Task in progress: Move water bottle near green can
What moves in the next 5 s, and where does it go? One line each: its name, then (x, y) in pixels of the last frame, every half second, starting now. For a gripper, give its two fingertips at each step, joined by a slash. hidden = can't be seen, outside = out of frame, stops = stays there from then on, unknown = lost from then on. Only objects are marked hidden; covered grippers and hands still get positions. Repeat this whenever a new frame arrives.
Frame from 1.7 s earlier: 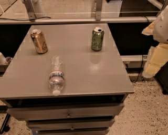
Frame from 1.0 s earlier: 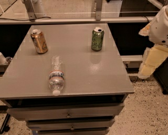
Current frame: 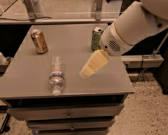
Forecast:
clear plastic water bottle: (57, 75) (57, 75) (57, 75) (57, 75) (56, 75) (56, 75) (55, 75) (51, 78) (54, 77) (62, 75) (88, 68)
robot gripper with yellow fingers: (82, 76)/(101, 40) (65, 78)/(90, 47) (52, 78)/(81, 51) (48, 79)/(76, 53) (43, 79)/(72, 55) (38, 80)/(69, 57) (33, 80)/(66, 59) (43, 81)/(56, 72) (48, 82)/(59, 73) (56, 81)/(66, 71) (82, 74)/(92, 63)

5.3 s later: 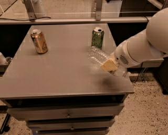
clear plastic water bottle: (108, 62) (108, 61) (110, 57) (111, 54) (109, 54) (108, 55) (108, 54) (107, 56) (107, 56) (108, 55) (108, 54)
robot gripper with yellow fingers: (103, 69)/(112, 57) (103, 68)/(112, 56) (104, 64)/(113, 52) (106, 60)/(114, 49) (105, 59)/(112, 49) (103, 60)/(110, 49) (103, 60)/(110, 49) (100, 62)/(112, 46) (98, 65)/(113, 41) (103, 63)/(118, 38) (118, 56)/(133, 31)

